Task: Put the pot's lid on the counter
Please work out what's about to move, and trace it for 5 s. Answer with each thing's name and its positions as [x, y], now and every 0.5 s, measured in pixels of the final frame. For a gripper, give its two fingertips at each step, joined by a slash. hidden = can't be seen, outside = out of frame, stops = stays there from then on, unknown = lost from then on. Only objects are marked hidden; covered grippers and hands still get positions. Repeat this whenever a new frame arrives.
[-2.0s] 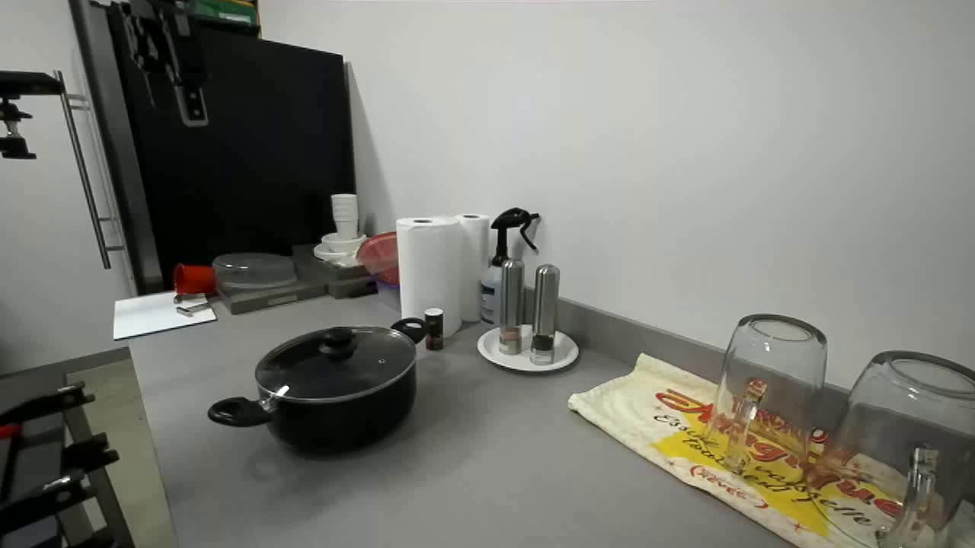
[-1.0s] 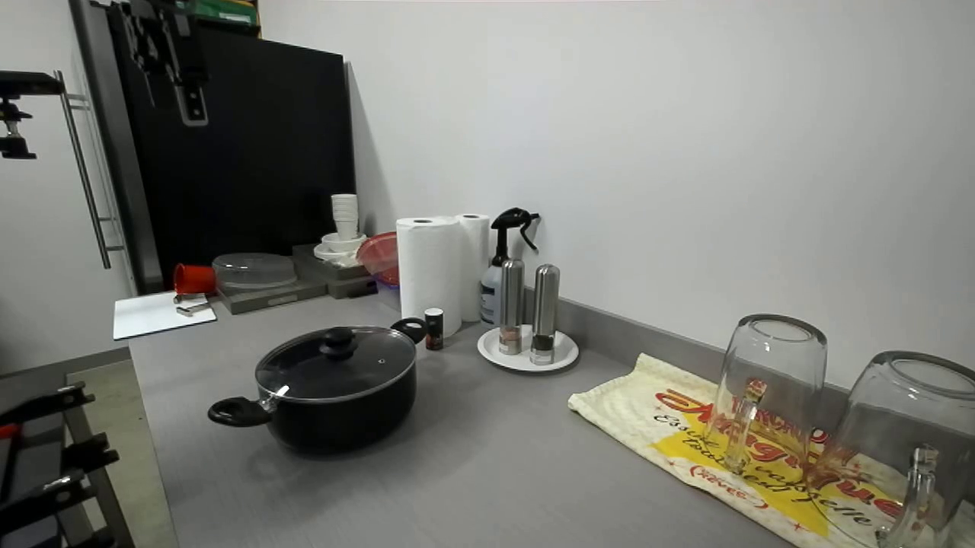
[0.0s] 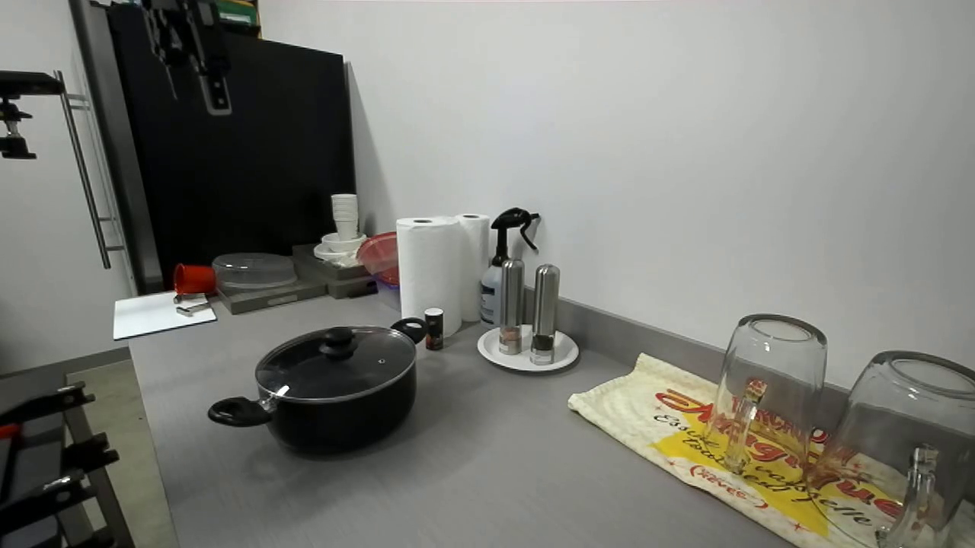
gripper: [223, 113]/[193, 103] [318, 110]/[281, 109] [336, 206]/[301, 197] [323, 268]/[291, 252] [357, 292]/[327, 276] [362, 321]/[335, 303] [357, 325]/[331, 306] [352, 334]/[328, 314] [344, 343]/[320, 323] [343, 345]/[319, 325] [351, 347]/[328, 326]

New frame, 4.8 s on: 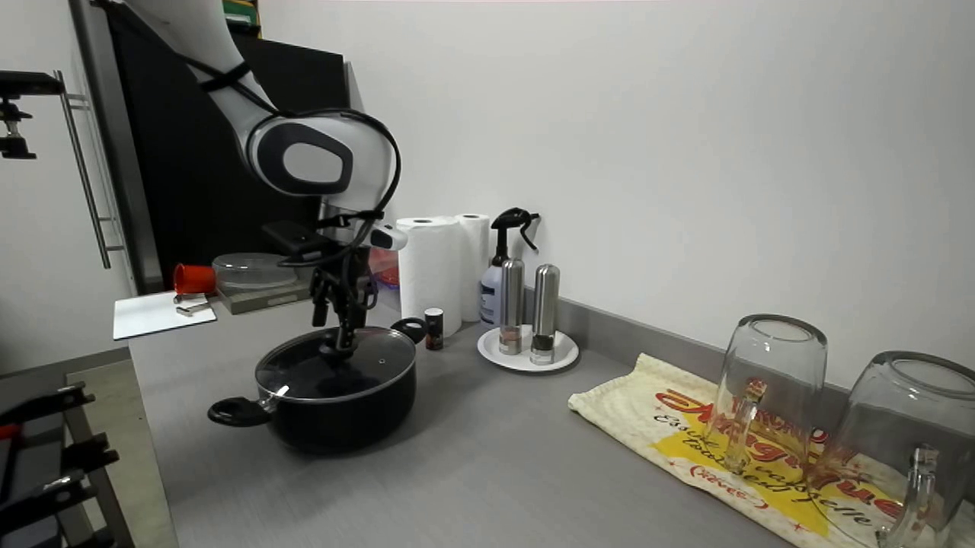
glass pot lid with black knob: [335, 362] [335, 362] [335, 362] [338, 357] [341, 352] [342, 315] [340, 277] [386, 295] [417, 398] [436, 490] [438, 519]
gripper: [343, 350]/[320, 328] [358, 344]/[335, 324] [356, 346]/[336, 328] [352, 346]/[340, 335] [354, 337]/[342, 326] [357, 292]/[344, 285] [350, 239]/[339, 234] [401, 256]/[391, 250] [448, 377]/[437, 362] [450, 466]/[443, 441] [441, 520]/[437, 489]

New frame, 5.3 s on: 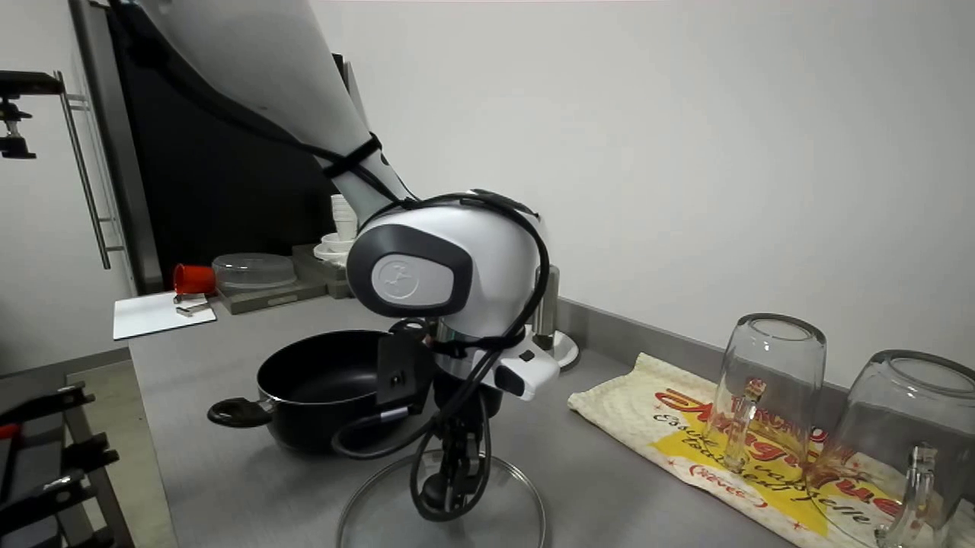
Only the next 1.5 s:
gripper: [452, 512]/[447, 483] [463, 505]/[454, 472] [466, 510]/[454, 468] [468, 511]/[453, 461]

